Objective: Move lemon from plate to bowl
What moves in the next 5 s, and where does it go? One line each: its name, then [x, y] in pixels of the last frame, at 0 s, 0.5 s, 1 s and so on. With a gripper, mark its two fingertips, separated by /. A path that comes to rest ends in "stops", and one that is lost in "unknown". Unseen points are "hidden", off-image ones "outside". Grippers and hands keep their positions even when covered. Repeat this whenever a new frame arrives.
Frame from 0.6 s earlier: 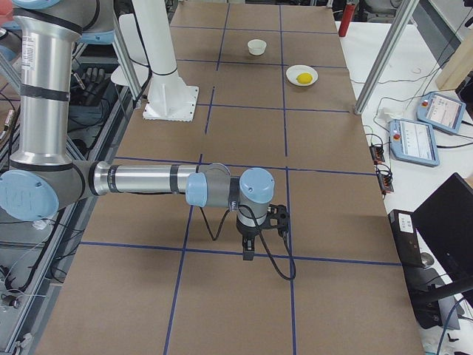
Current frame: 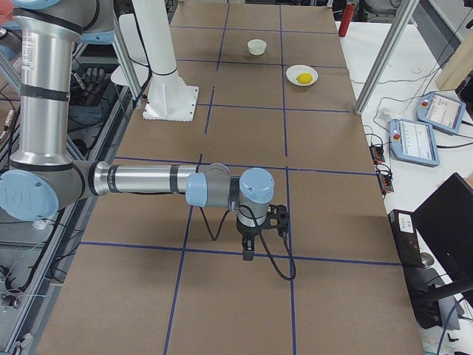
yellow lemon: [305, 78] [305, 78] [305, 78] [305, 78] [305, 78] [305, 78] [305, 78] [305, 78] [305, 78] [311, 68] [304, 54]
robot's left gripper: outside outside outside [301, 23]/[301, 31] [310, 47]/[312, 55] [307, 62]/[310, 70] [305, 72]/[307, 81] [304, 76]/[306, 85] [304, 79]/[305, 85] [310, 71]/[312, 77] [309, 52]/[310, 58]

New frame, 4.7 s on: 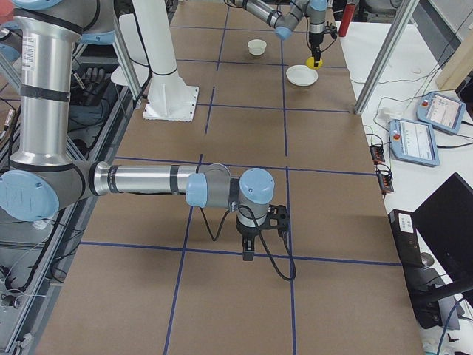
yellow lemon: [314, 63] [297, 48] [280, 33] [265, 22] [260, 32] [257, 42] [257, 45] stops
robot's left gripper: [313, 64]/[315, 70] [302, 41]/[302, 47] [278, 25]/[277, 31] [265, 22]/[265, 27] [259, 34]/[259, 39] [257, 42]/[257, 47] [258, 44]/[258, 49] [258, 42]/[258, 49] [267, 25]/[265, 33] [266, 3]/[264, 10] outside/[259, 3]

